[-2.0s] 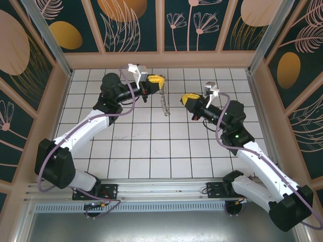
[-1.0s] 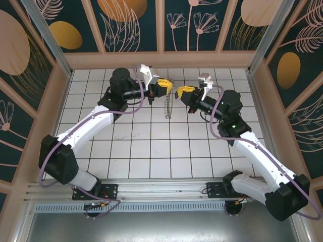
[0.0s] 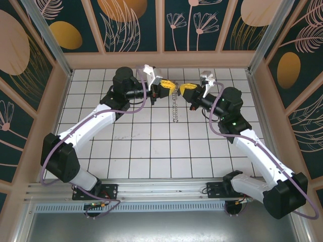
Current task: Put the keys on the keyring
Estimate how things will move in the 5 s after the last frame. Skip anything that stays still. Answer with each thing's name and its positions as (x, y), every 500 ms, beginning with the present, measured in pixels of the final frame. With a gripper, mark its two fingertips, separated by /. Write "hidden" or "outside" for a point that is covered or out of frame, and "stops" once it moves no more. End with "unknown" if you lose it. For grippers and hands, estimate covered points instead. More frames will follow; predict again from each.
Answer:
large metal keyring with small rings: (175, 102) (175, 102) (174, 102) (175, 102) (176, 101) (176, 102) (176, 102) (177, 101) (175, 96) stops
robot's left gripper: (174, 87)/(174, 87) (175, 87)/(175, 87) (176, 87)/(176, 87) (176, 87)/(176, 87) (176, 87)/(176, 87) (177, 87)/(177, 87) (177, 86)/(177, 86) (177, 86)/(177, 86) (175, 79)/(175, 80) stops
robot's right gripper: (181, 86)/(181, 86) (181, 87)/(181, 87) (180, 87)/(180, 87) (180, 90)/(180, 90) (184, 91)/(184, 91) (184, 91)/(184, 91) (184, 91)/(184, 91) (184, 92)/(184, 92) (181, 94)/(181, 94) (186, 92)/(186, 91) (184, 87)/(186, 86)

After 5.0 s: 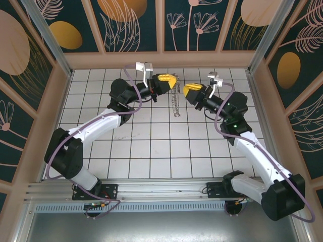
large metal keyring with small rings: (176, 95) (174, 95) (168, 92) (165, 93) (165, 96) (165, 95) (166, 93) (167, 91) (163, 91) (167, 94) (164, 92)
small dark-headed key: (179, 89) (179, 90) (174, 88) (171, 87) (172, 88) (171, 87) (171, 87) (171, 86) (169, 86) (172, 88) (169, 87)
robot's left gripper: (175, 79)/(175, 79) (173, 80)/(173, 80) (165, 77)/(165, 77) stops
robot's right gripper: (184, 87)/(186, 86) (185, 85)/(187, 83) (188, 81)/(191, 79) (182, 81)/(184, 80) (178, 79)/(180, 77) (174, 81)/(175, 79) (173, 82)/(173, 82) (171, 83)/(171, 83) (170, 84)/(170, 84) (176, 87)/(178, 85) (172, 82)/(173, 81)

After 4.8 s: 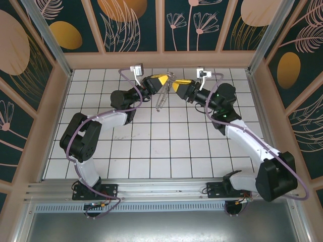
robot's right gripper: (174, 84)/(176, 82) (171, 82)/(171, 82) (176, 86)/(178, 85) (174, 77)/(176, 76) (174, 71)/(177, 70) (174, 70)/(176, 70) (173, 72)/(174, 71) (171, 75)/(172, 74) (170, 76)/(172, 75) (170, 78)/(170, 78) (171, 79)/(171, 79)

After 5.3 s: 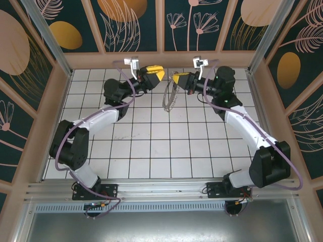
small dark-headed key: (177, 88) (175, 89) (175, 90) (175, 90) (176, 91) (175, 91) (172, 90) (168, 88) (165, 86) (172, 84) (175, 83)
robot's left gripper: (162, 68)/(163, 72) (165, 66)/(167, 71) (169, 75)/(170, 79) (170, 79)/(171, 83) (170, 80)/(171, 83) (171, 80)/(171, 81) (171, 82)/(171, 82) (170, 84)/(170, 84) (168, 73)/(168, 74) (170, 75)/(170, 75) (171, 75)/(171, 75)
robot's right gripper: (174, 77)/(174, 77) (174, 80)/(174, 80) (174, 82)/(175, 82) (174, 83)/(174, 83) (174, 83)/(174, 83) (174, 83)/(174, 83) (173, 83)/(173, 83) (175, 82)/(176, 81) (185, 84)/(189, 82) (171, 89)/(177, 86) (171, 84)/(177, 81)

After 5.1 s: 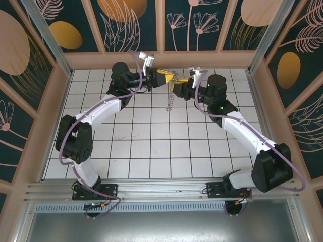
robot's left gripper: (171, 75)/(171, 76) (171, 75)/(171, 75) (170, 75)/(170, 75) (169, 73)/(169, 73) (166, 69)/(166, 69) (167, 70)/(167, 70) (168, 70)/(168, 70) stops
robot's right gripper: (172, 83)/(176, 81) (171, 85)/(171, 85) (166, 89)/(166, 89) (176, 89)/(180, 87) (178, 70)/(180, 70) (175, 67)/(176, 67) (174, 68)/(175, 68) (173, 68)/(174, 68) (174, 69)/(175, 69) (174, 70)/(175, 70) (173, 71)/(173, 71)

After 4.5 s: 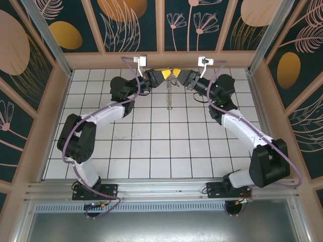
robot's left gripper: (169, 71)/(169, 71) (169, 71)/(169, 71) (166, 65)/(168, 68) (167, 68)/(169, 72) (169, 76)/(170, 78) (171, 76)/(172, 78) (173, 78)/(174, 79) (173, 79)/(173, 79) (172, 75)/(172, 75) stops
robot's right gripper: (174, 70)/(175, 70) (173, 71)/(173, 71) (177, 72)/(177, 72) (177, 79)/(177, 79) (177, 78)/(177, 78) (176, 78)/(176, 78) (176, 78)/(176, 78) (176, 78)/(178, 77) (182, 87)/(185, 86) (175, 86)/(178, 84) (174, 85)/(174, 85)

